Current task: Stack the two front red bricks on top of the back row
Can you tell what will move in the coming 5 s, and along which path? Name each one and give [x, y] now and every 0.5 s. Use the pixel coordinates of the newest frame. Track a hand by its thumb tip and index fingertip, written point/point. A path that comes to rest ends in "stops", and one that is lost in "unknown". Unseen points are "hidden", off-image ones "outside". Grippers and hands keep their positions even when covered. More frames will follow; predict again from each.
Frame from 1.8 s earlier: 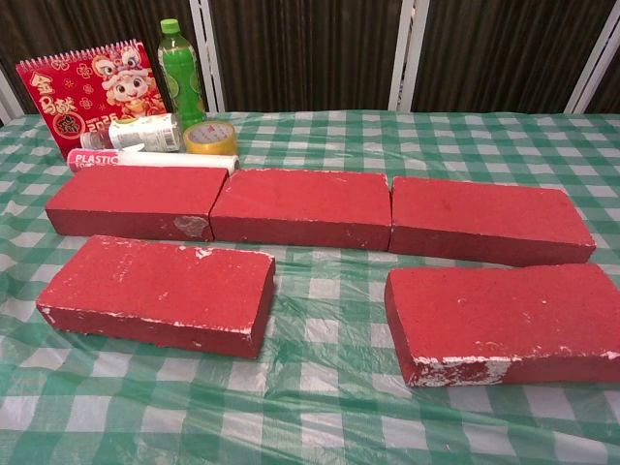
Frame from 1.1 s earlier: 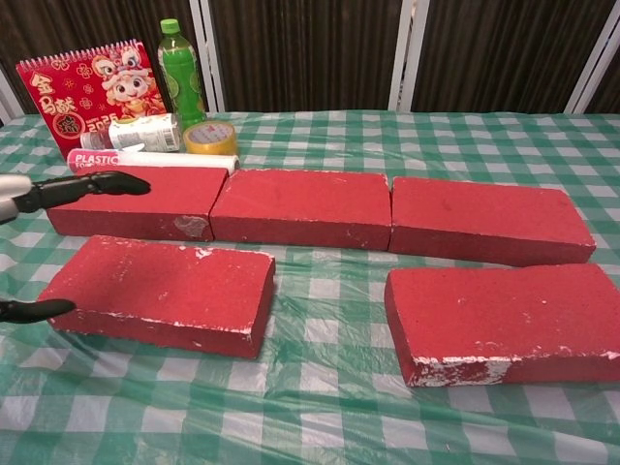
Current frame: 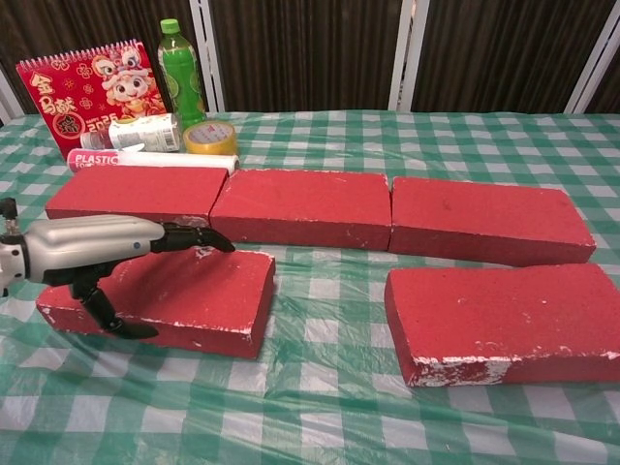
red brick with small chips: [158, 294] [158, 293] [157, 287] [154, 287] [140, 257] [158, 190] [212, 165] [222, 169] [222, 175] stops
left robot hand: [158, 333]/[234, 249] [152, 326]/[224, 249] [139, 322]/[212, 249] [140, 319]/[211, 243] [127, 290]/[198, 206] [149, 221]/[207, 139] [211, 189]/[255, 120] [223, 192]/[265, 126] [223, 197]/[265, 134] stops

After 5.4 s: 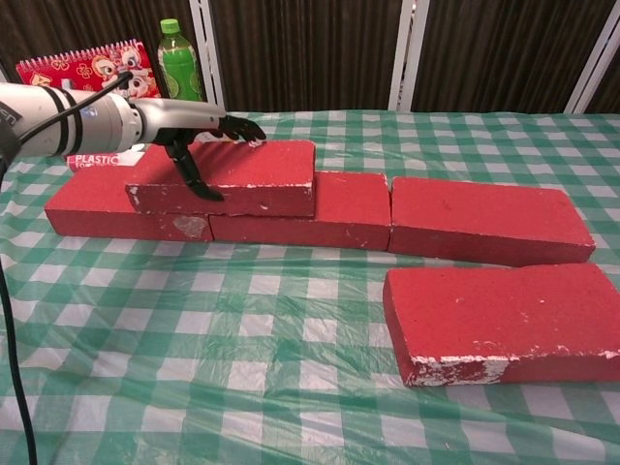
red brick with large white patch: [516, 323] [516, 323] [516, 323] [516, 323] [516, 323] [514, 322] [511, 308] [502, 239] [477, 149] [452, 171] [432, 182]
left robot hand: [224, 199]/[266, 138] [223, 199]/[267, 140] [222, 192]/[269, 133] [148, 211]/[201, 137] [25, 254]/[64, 166] [0, 272]/[12, 185] [0, 273]/[11, 187] stops
right robot hand: outside outside outside outside [584, 340]/[539, 224] [512, 379]/[451, 260] [487, 365]/[436, 247] [472, 287]/[438, 180] [438, 182]/[429, 97] [416, 200]/[406, 126] [396, 210]/[386, 137]

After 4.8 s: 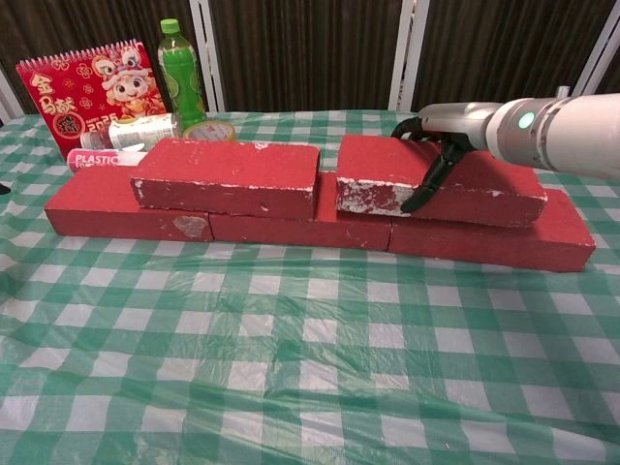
red brick with large white patch: [438, 181] [423, 182] [416, 183] stops
left robot hand: [0, 277]/[11, 191] [0, 277]/[12, 191] [0, 278]/[15, 192] [0, 278]/[15, 192] [0, 278]/[15, 192] [0, 278]/[15, 192] [0, 279]/[17, 193] [0, 280]/[18, 194] [0, 285]/[20, 199] stops
right robot hand: [401, 209]/[391, 137] [387, 212]/[377, 139] [380, 214]/[369, 139] [380, 217]/[368, 143] [380, 218]/[367, 144] [383, 219]/[370, 145] [405, 203]/[391, 132] [437, 186]/[420, 114] [565, 197]/[530, 114] [571, 243]/[528, 171] [550, 262]/[512, 185]

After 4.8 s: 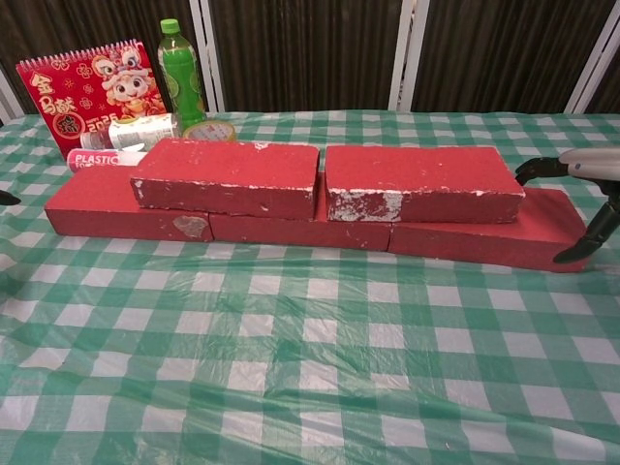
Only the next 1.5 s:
red brick with large white patch: [422, 184] [414, 185] [406, 187] [402, 188]
right robot hand: [553, 260]/[515, 184] [544, 265]/[507, 187] [538, 270]/[499, 189] [539, 273]/[498, 191]

